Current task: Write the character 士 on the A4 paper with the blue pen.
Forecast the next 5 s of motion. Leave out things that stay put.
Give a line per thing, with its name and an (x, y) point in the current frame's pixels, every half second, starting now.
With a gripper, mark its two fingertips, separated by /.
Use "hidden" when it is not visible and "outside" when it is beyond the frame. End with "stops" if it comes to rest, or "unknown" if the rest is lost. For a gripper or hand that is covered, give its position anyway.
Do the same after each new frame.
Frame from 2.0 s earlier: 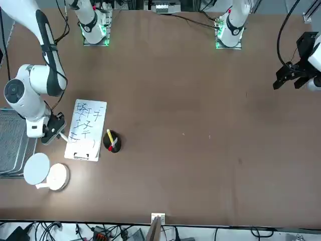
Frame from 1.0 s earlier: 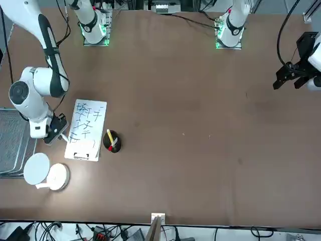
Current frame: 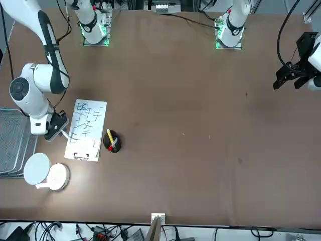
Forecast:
white pen with blue end: (65, 134) (66, 131) (67, 130) (68, 129) (68, 128) (67, 128) (63, 130) (58, 136) (57, 141) (70, 145) (84, 147)
left gripper: (62, 133)/(64, 131) (63, 131)/(65, 128) (64, 129)/(67, 127) (65, 128)/(67, 126) (65, 128)/(67, 125) (64, 127)/(67, 125) (60, 130)/(62, 127) (55, 135)/(58, 132) (53, 139)/(57, 136) (66, 143)/(70, 141) (81, 145)/(85, 144)

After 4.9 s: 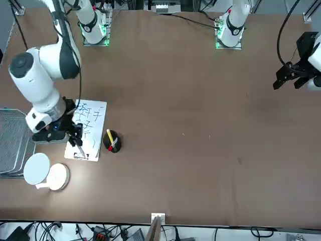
white pen with blue end: (79, 148) (92, 145) (99, 142) (103, 140) (106, 138) (107, 137) stops
left gripper: (76, 146)/(80, 144) (89, 143)/(93, 142) (96, 140)/(100, 139) (100, 137)/(104, 136) (103, 135)/(106, 133) (104, 134)/(108, 132) (105, 136)/(109, 134) (104, 136)/(109, 134) (99, 138)/(103, 133) (93, 140)/(95, 131) (67, 131)/(70, 124)

